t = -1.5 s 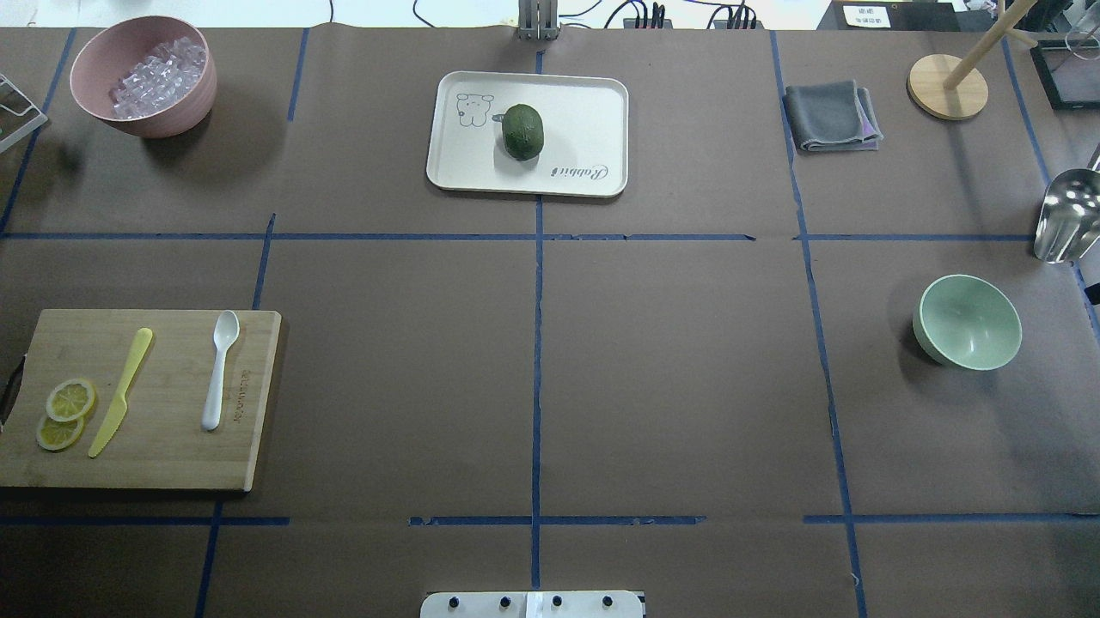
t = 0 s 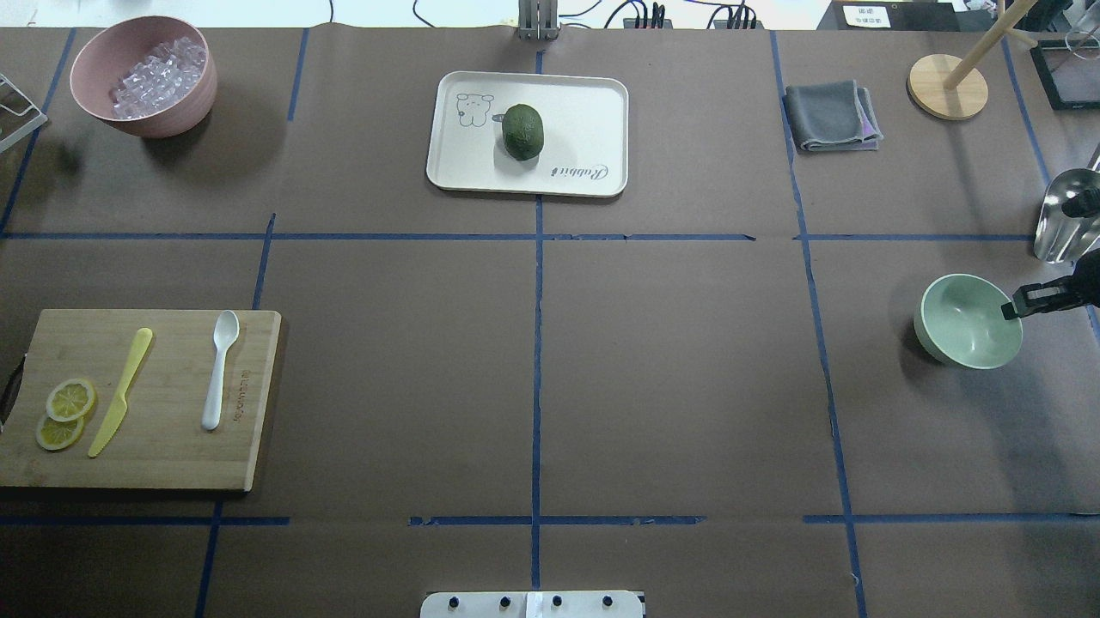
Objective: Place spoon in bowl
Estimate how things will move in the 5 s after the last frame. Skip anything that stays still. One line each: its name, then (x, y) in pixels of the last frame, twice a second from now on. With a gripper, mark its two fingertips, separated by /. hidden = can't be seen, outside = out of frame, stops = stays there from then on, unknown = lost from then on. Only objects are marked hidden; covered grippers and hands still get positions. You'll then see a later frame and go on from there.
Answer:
green bowl: (968, 321) (942, 304) (836, 254) (678, 252) (578, 295) (544, 327) (533, 331) stops
robot's right gripper: (1017, 314)/(1019, 314) (989, 294)/(992, 293) (865, 257)/(867, 257) (729, 262)/(732, 263) (628, 308)/(631, 309) (586, 344)/(589, 345) (573, 346)/(575, 347) (565, 332)/(588, 338) (599, 265)/(665, 281) (739, 213)/(810, 213) (972, 195)/(1041, 174)

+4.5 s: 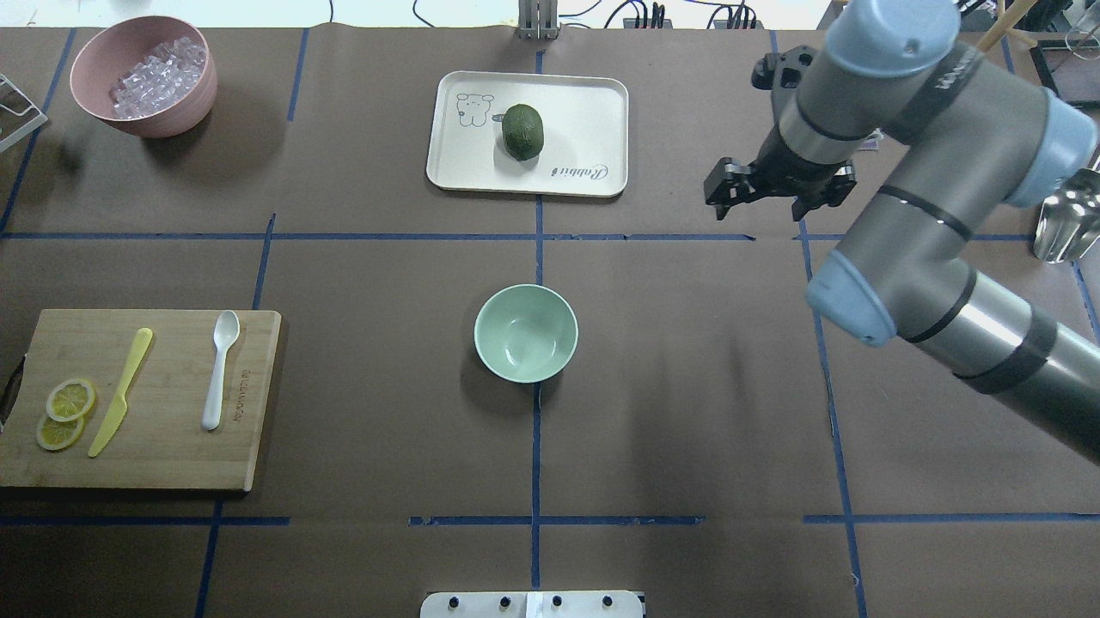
robot's left gripper: outside outside outside outside (57, 283)/(123, 290) (138, 321)/(203, 323) (179, 353)/(241, 355) (194, 365)/(255, 369) (198, 368)/(259, 372) (201, 369)/(256, 373) (225, 373)/(236, 374)
robot's right gripper: (724, 216)/(795, 217) (954, 194)/(1024, 174) outside outside stops

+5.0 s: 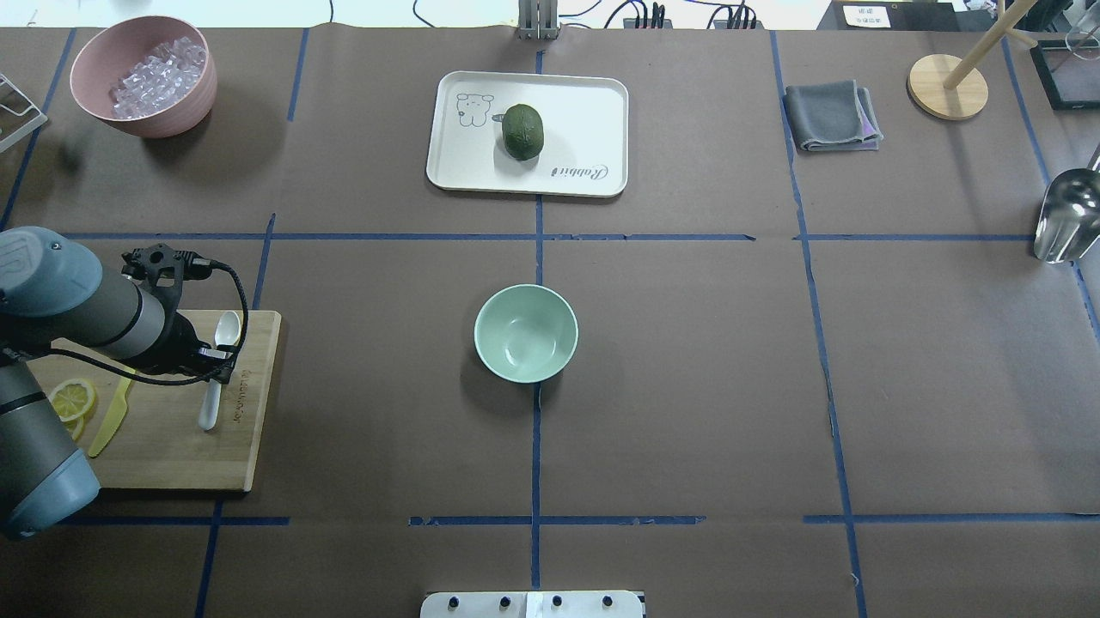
white plastic spoon: (218, 367) (223, 364) (318, 345) (431, 356) (503, 346) (514, 355) stops
robot's left gripper: (225, 373)/(236, 374) (235, 368)/(247, 369) (327, 349)/(337, 352) (428, 366)/(439, 370) (499, 351)/(510, 356) (503, 342)/(534, 355) (472, 317)/(530, 340) (345, 285)/(398, 312) (153, 256)/(214, 278) outside/(7, 253) outside

